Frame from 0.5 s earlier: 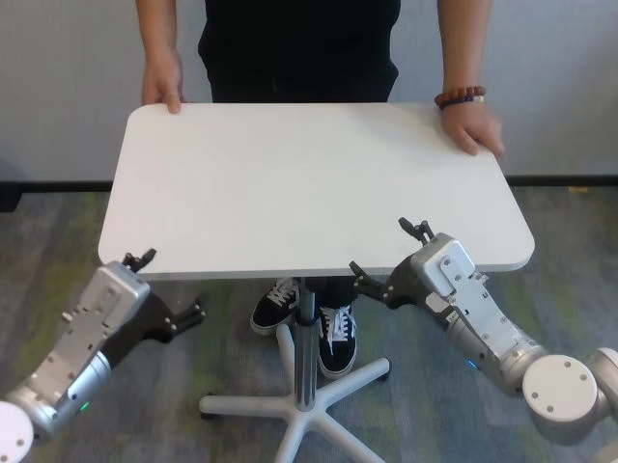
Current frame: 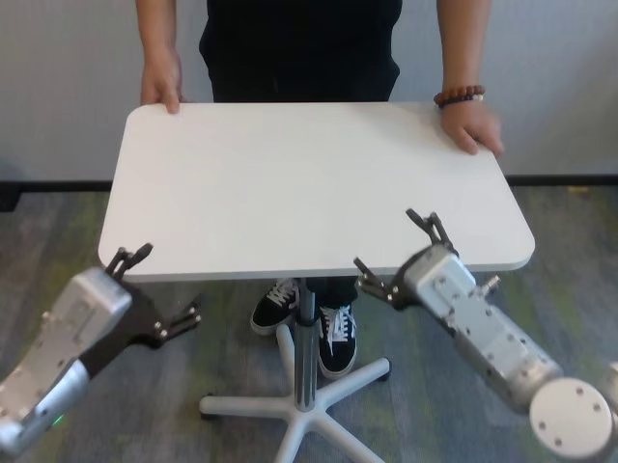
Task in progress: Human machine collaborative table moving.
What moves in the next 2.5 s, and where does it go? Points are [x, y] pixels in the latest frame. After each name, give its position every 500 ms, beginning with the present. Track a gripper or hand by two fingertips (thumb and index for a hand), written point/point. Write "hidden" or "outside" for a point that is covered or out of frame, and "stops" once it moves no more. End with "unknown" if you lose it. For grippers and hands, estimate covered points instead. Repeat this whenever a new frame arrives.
hand on the left: [173, 111]/[149, 115] [159, 112]/[146, 116] [145, 112]/[144, 118] [126, 123]/[135, 123] [125, 123]/[129, 130] [127, 122]/[127, 133]
robot's left gripper: [142, 239]/[193, 281] [121, 229]/[180, 279] [111, 195]/[174, 250] [119, 207]/[180, 263] [122, 212]/[182, 267] [122, 212]/[182, 268]
robot's right gripper: [353, 257]/[403, 214] [345, 258]/[398, 208] [329, 238]/[380, 182] [339, 242]/[394, 188] [345, 245]/[401, 192] [344, 246]/[400, 192]

